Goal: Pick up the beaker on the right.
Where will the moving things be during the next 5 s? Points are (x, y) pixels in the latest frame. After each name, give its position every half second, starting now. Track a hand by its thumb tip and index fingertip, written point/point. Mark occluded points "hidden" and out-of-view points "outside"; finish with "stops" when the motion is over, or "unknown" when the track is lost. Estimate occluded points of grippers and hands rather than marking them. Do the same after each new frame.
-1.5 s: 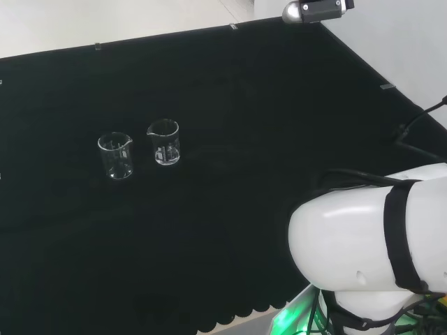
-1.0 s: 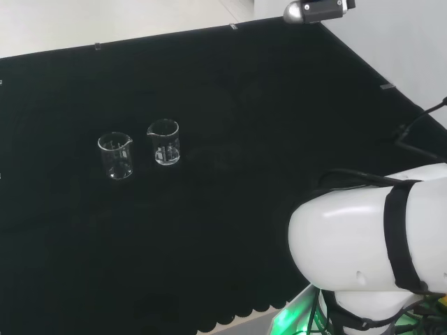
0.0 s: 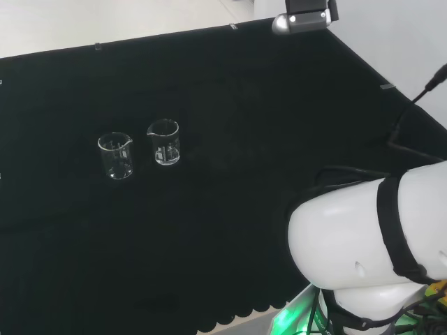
white and black robot hand: outside outside outside (174, 61)/(190, 26) (189, 75)/(202, 39) (195, 88)/(205, 53) (192, 102)/(199, 70) (188, 110)/(192, 78) (189, 117)/(189, 86) (190, 121)/(187, 90) (193, 122)/(189, 91)

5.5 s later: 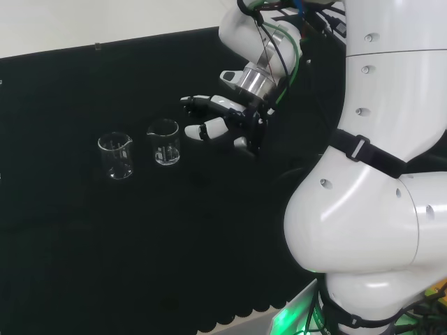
white and black robot hand: (186, 131)/(181, 100) (183, 132)/(177, 102) (180, 135)/(169, 105) (179, 139)/(168, 107) (175, 142)/(163, 108) (174, 141)/(163, 108) (172, 142)/(159, 110) (169, 145)/(154, 114) (170, 145)/(154, 116) stops

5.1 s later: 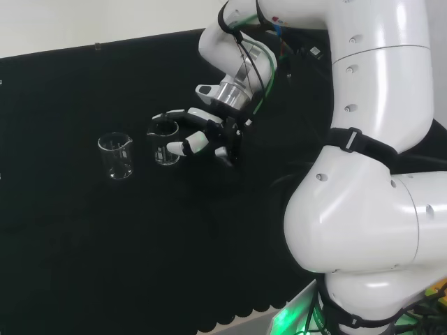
clear glass beaker: (165, 142) (165, 142) (165, 142) (165, 142) (165, 142) (164, 143) (161, 143) (157, 145) (157, 145) (160, 138) (164, 126)
white and black robot hand: (168, 147)/(153, 119) (164, 148)/(149, 121) (161, 149)/(147, 124) (160, 148)/(147, 124) (159, 148)/(146, 125) (157, 149)/(145, 127) (155, 149)/(144, 129) (149, 153)/(140, 133) (147, 153)/(140, 133) (147, 146)/(143, 125) (149, 136)/(145, 116)

